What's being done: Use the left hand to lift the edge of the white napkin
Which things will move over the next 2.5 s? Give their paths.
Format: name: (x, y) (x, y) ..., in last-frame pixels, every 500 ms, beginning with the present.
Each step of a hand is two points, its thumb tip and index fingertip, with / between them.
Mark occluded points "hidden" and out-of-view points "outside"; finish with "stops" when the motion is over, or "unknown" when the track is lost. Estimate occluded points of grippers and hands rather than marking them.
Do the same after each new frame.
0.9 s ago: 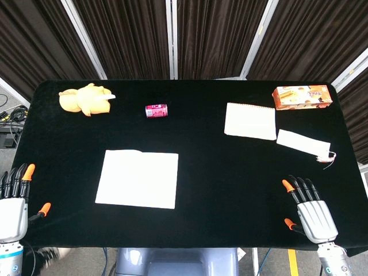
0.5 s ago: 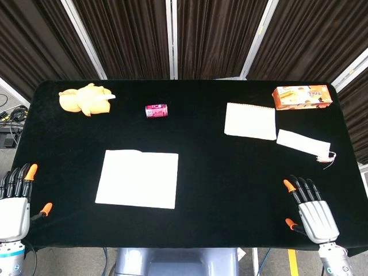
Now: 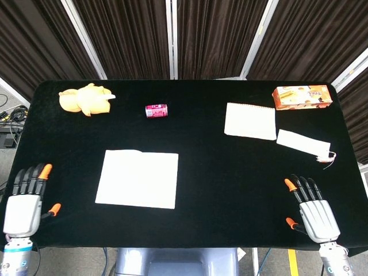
white napkin booklet: (138, 179) (138, 179) (138, 179) (139, 177) (141, 174) (149, 172)
left robot hand: (59, 205)/(50, 165) (90, 208)/(96, 172) (103, 207)/(113, 173) (108, 202)/(118, 171) (111, 196)/(121, 167) (121, 188)/(131, 161)

